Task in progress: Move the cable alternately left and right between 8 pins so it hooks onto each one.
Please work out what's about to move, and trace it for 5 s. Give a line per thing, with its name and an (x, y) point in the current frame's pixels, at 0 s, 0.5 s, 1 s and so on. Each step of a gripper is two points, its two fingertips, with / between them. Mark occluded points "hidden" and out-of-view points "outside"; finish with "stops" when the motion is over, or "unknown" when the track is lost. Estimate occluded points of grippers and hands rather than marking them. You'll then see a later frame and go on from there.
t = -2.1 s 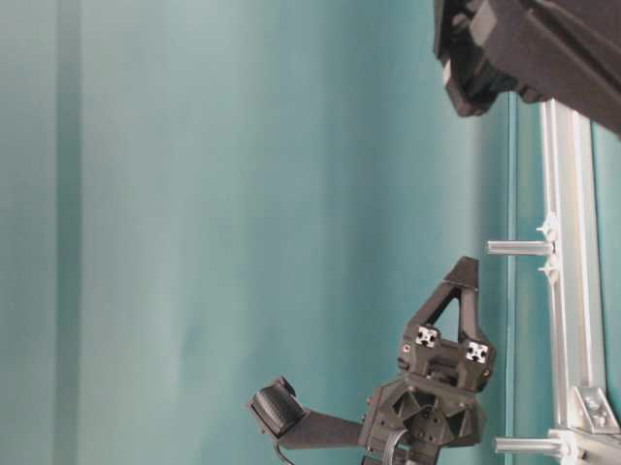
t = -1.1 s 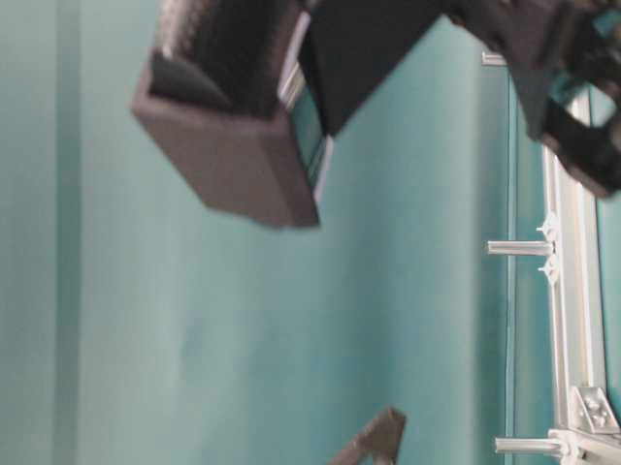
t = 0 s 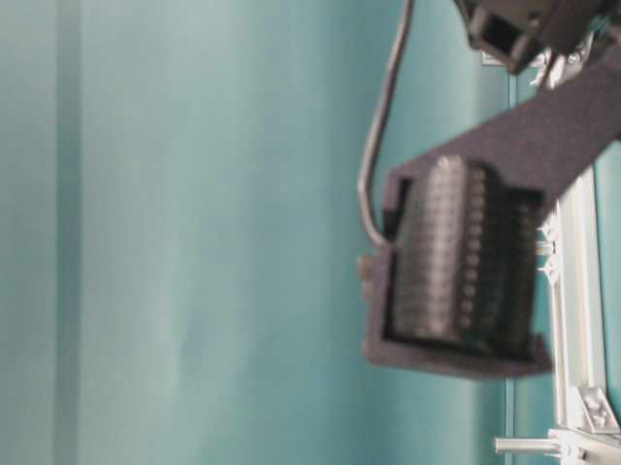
white flat cable: hidden hidden hidden hidden hidden (606, 78) (607, 211) (612, 208) hidden hidden hidden
robot's right gripper: outside outside outside outside outside (604, 114)/(598, 98) (601, 257)/(598, 236) outside outside outside outside

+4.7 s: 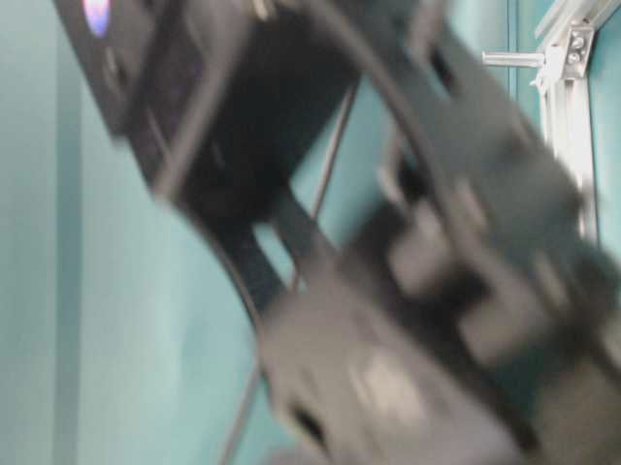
white flat cable: hidden hidden hidden hidden hidden (594, 386) (577, 436) hidden hidden hidden (543, 452)
robot's right gripper: outside outside outside outside outside (565, 401)/(564, 376) (526, 454)/(526, 430) outside outside outside outside/(499, 446)

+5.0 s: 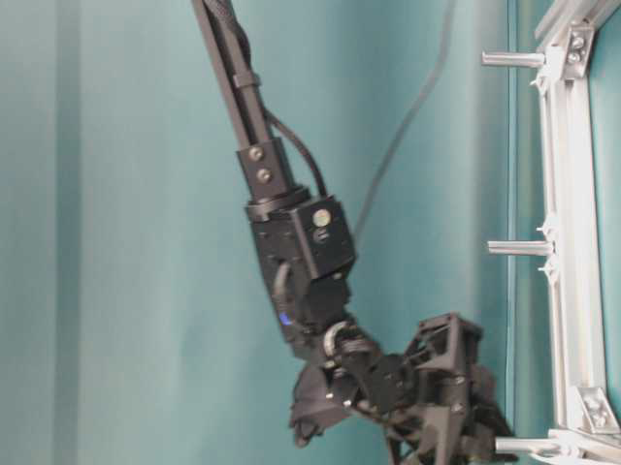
white flat cable: (543, 452) (528, 445) (531, 435) (541, 427) (550, 405) (548, 353) (535, 293) (520, 251) (499, 238) (496, 249) (520, 244)
robot's right gripper: outside/(501, 445) (505, 421)/(508, 400) (512, 433)/(515, 411) (524, 401)/(527, 379) (550, 395)/(553, 372) (550, 265)/(551, 245) (515, 148)/(517, 130) (480, 55)/(480, 39) (431, 30)/(429, 15) (427, 40)/(426, 26) (496, 2)/outside

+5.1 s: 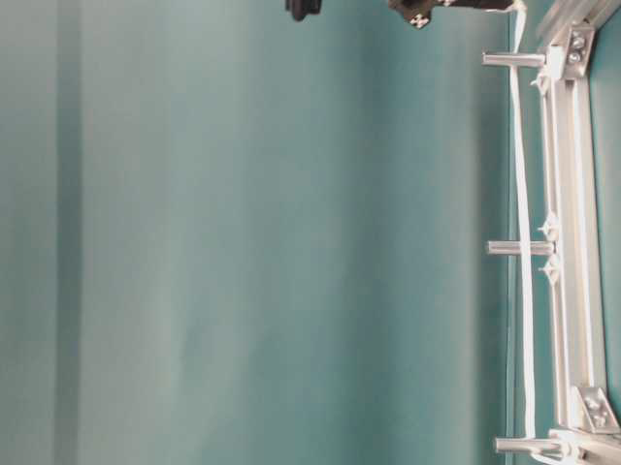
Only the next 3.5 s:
white flat cable: (526, 242) (530, 240) (540, 252) (542, 247) (542, 276) stops
robot's right gripper: outside (512, 11)/outside (522, 25)/(530, 11) (526, 20)/outside (469, 7)/outside outside outside outside

